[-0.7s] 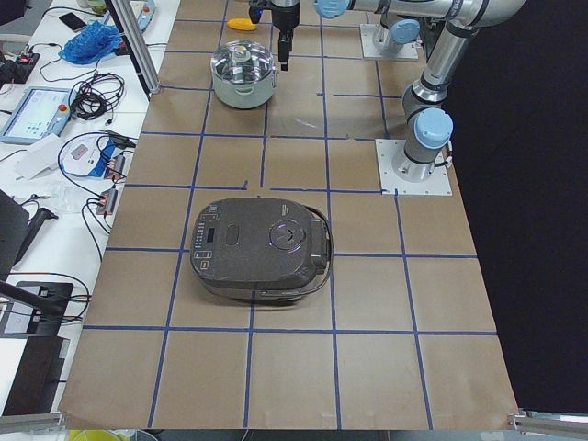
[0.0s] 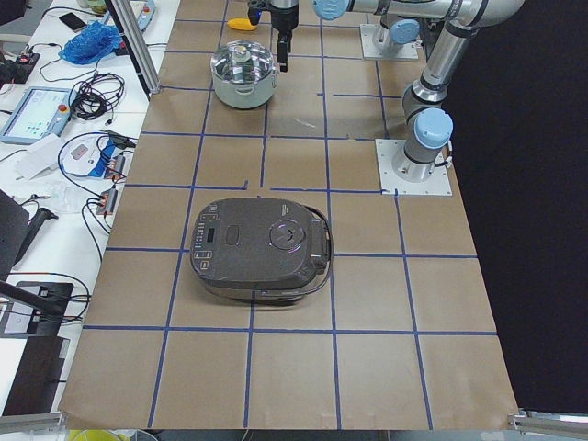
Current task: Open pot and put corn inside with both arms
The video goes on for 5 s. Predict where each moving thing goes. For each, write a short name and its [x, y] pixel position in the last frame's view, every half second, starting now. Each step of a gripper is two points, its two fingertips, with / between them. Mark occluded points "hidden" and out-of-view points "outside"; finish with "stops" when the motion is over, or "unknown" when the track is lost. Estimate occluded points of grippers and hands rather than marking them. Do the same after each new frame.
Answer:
glass pot lid: [243, 61] [243, 61] [243, 61] [242, 60] [242, 60] [242, 59] [237, 70] [225, 97] [213, 125] [216, 146] [222, 160]
left gripper: [284, 72]/[284, 64] [265, 63]/[266, 56] [247, 55]/[247, 48] [235, 50]/[236, 43] [238, 53]/[238, 46] [240, 55]/[240, 50] [237, 67]/[237, 62] [224, 94]/[224, 89] [211, 121]/[212, 116] [213, 142]/[214, 136] [219, 152]/[220, 145]
right gripper: outside outside outside outside outside outside outside outside [239, 54]/[239, 49] [239, 64]/[239, 59] [240, 67]/[240, 61]

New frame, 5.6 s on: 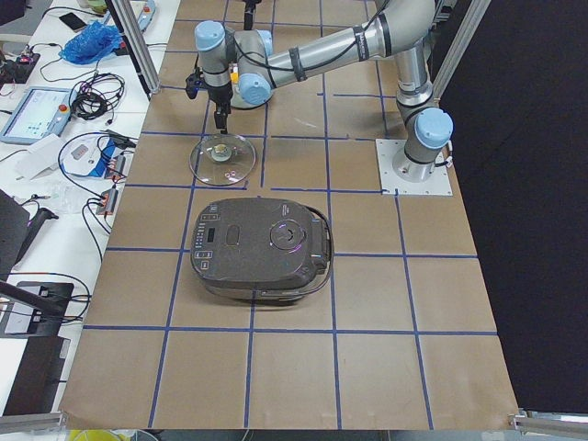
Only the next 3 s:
left gripper: [223, 134]/[224, 126] [239, 103]/[240, 95] [255, 72]/[256, 65] [262, 70]/[262, 63] [263, 71]/[264, 64] stops

